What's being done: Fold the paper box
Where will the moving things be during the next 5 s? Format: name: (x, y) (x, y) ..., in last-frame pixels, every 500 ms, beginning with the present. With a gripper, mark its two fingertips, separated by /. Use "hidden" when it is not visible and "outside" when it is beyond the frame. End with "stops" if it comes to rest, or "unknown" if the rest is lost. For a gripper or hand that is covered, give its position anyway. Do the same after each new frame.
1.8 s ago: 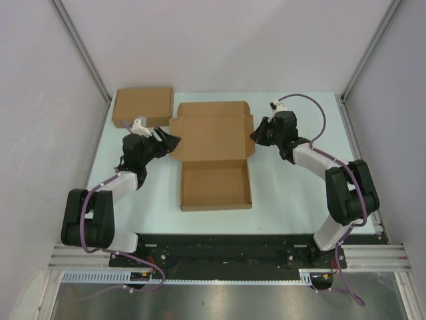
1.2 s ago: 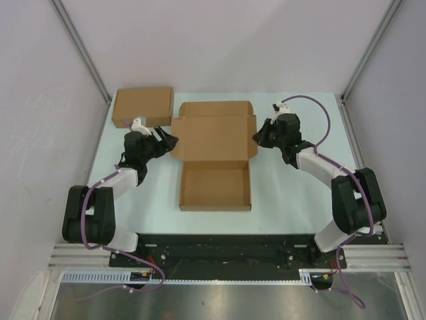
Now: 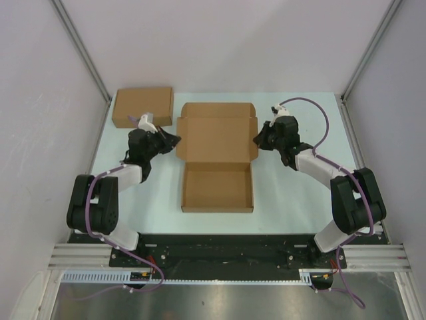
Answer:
brown cardboard box: (218, 158) (220, 159) (221, 161) (222, 166) (223, 169) (223, 166) (223, 161) (223, 157) (224, 138) (222, 142) (220, 149)
robot's left gripper: (180, 137)/(180, 137) (186, 139)/(186, 139) (189, 141)/(189, 141) (189, 148)/(189, 148) (188, 155)/(188, 155) (193, 154)/(193, 154) (194, 149)/(194, 149) (195, 136)/(195, 136) (195, 112)/(195, 112) (195, 125)/(195, 125) (192, 133)/(192, 133)
robot's right gripper: (254, 140)/(254, 140) (254, 140)/(254, 140) (253, 141)/(253, 141) (253, 145)/(253, 145) (257, 151)/(257, 151) (256, 155)/(256, 155) (255, 152)/(255, 152) (255, 145)/(255, 145) (257, 119)/(257, 119) (253, 126)/(253, 126) (251, 134)/(251, 134)

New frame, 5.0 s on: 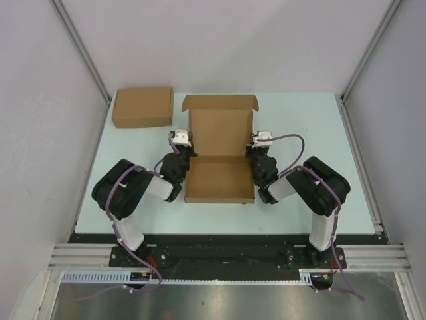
brown cardboard box: (220, 149) (224, 153) (228, 159) stops
robot's left gripper: (192, 133)/(192, 133) (193, 134)/(193, 134) (197, 136)/(197, 136) (198, 136)/(198, 136) (198, 136)/(198, 136) (196, 134)/(200, 135) (161, 109)/(176, 109) (184, 109)/(199, 116) (194, 122)/(204, 127) (196, 129)/(200, 130) (199, 132)/(199, 132)
robot's right gripper: (251, 134)/(251, 134) (243, 137)/(256, 136) (247, 122)/(267, 122) (262, 123)/(284, 126) (260, 134)/(274, 136) (267, 139)/(267, 139) (267, 139)/(267, 139) stops

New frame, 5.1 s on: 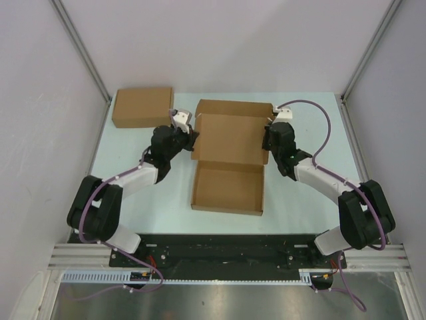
brown cardboard box: (230, 157) (228, 156) (229, 159) (230, 165) (230, 173) (228, 183) stops
robot's left gripper: (199, 132)/(199, 132) (195, 133)/(195, 133) (197, 138)/(197, 138) (198, 145)/(198, 145) (198, 156)/(198, 156) (199, 173)/(199, 173) (198, 187)/(206, 192) (204, 195)/(214, 203) (193, 188)/(205, 195) (177, 174)/(190, 180) (169, 168)/(183, 172)
robot's right gripper: (266, 135)/(266, 135) (262, 132)/(262, 132) (262, 136)/(262, 136) (263, 143)/(263, 143) (264, 152)/(264, 152) (263, 167)/(263, 167) (258, 176)/(264, 176) (262, 180)/(268, 180) (262, 182)/(272, 181) (260, 186)/(274, 184) (272, 171)/(288, 169)

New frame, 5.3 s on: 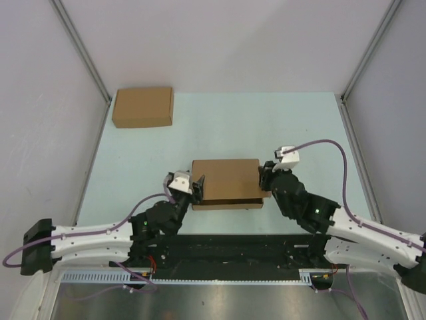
brown cardboard box: (227, 184) (227, 186) (227, 188) (227, 189) (227, 189) (227, 189) (227, 189) (226, 189) (226, 189) (227, 187) (227, 172)
robot's left gripper: (189, 170)/(202, 174) (191, 176)/(202, 178) (188, 186)/(199, 188) (188, 196)/(198, 196) (185, 200)/(196, 200) (190, 199)/(200, 199) (185, 191)/(195, 190) (181, 169)/(194, 168) (183, 172)/(197, 170) (190, 181)/(202, 179) (192, 165)/(203, 161)
robot's right gripper: (260, 167)/(265, 166) (257, 181)/(258, 180) (256, 192)/(258, 192) (256, 195)/(258, 195) (254, 196)/(267, 196) (255, 197)/(268, 199) (257, 194)/(271, 195) (245, 202)/(261, 197) (265, 183)/(281, 187) (249, 176)/(261, 180) (246, 152)/(255, 156)

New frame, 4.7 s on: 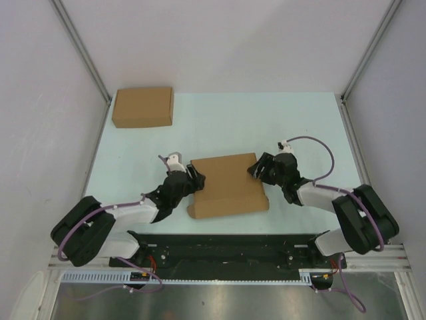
brown cardboard box: (228, 185) (226, 166) (226, 165) (226, 165) (225, 165) (224, 162) (224, 158) (229, 160) (233, 161) (237, 161) (240, 161)
robot's left gripper: (191, 179)/(203, 176) (192, 160)/(203, 155) (182, 130)/(195, 126) (197, 141)/(209, 142) (201, 140)/(212, 141) (202, 138)/(213, 140) (207, 137)/(218, 139) (214, 140)/(223, 141) (218, 143)/(225, 144) (219, 144)/(226, 145) (219, 149)/(227, 150)
robot's right gripper: (248, 169)/(258, 173) (246, 149)/(256, 154) (247, 141)/(260, 145) (240, 195)/(252, 199) (238, 192)/(249, 198) (234, 186)/(242, 190) (227, 178)/(238, 180) (234, 171)/(250, 170) (236, 194)/(236, 194) (241, 203)/(241, 203) (236, 177)/(236, 177)

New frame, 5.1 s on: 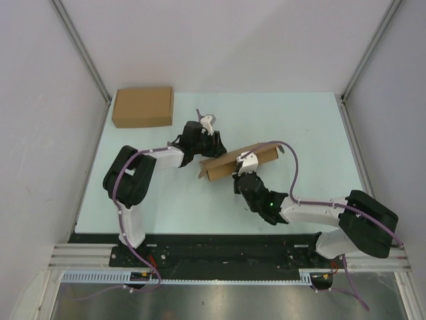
brown cardboard box: (241, 161) (233, 152) (236, 154) (236, 154) (236, 154) (235, 153) (233, 151) (231, 149) (232, 152) (234, 160) (234, 161)
robot's left gripper: (218, 150)/(226, 152) (213, 152)/(222, 153) (202, 140)/(212, 140) (166, 145)/(172, 143) (185, 185)/(186, 184) (191, 190)/(192, 188) (203, 184)/(204, 183) (202, 177)/(203, 176) (200, 175)/(201, 174) (193, 174)/(197, 169) (177, 171)/(184, 161)
robot's right gripper: (235, 173)/(235, 173) (234, 162)/(234, 162) (240, 159)/(240, 159) (292, 137)/(292, 137) (288, 132)/(288, 132) (274, 123)/(274, 123) (259, 125)/(259, 125) (259, 138)/(259, 138) (261, 143)/(261, 143) (270, 149)/(270, 149) (275, 136)/(283, 144)

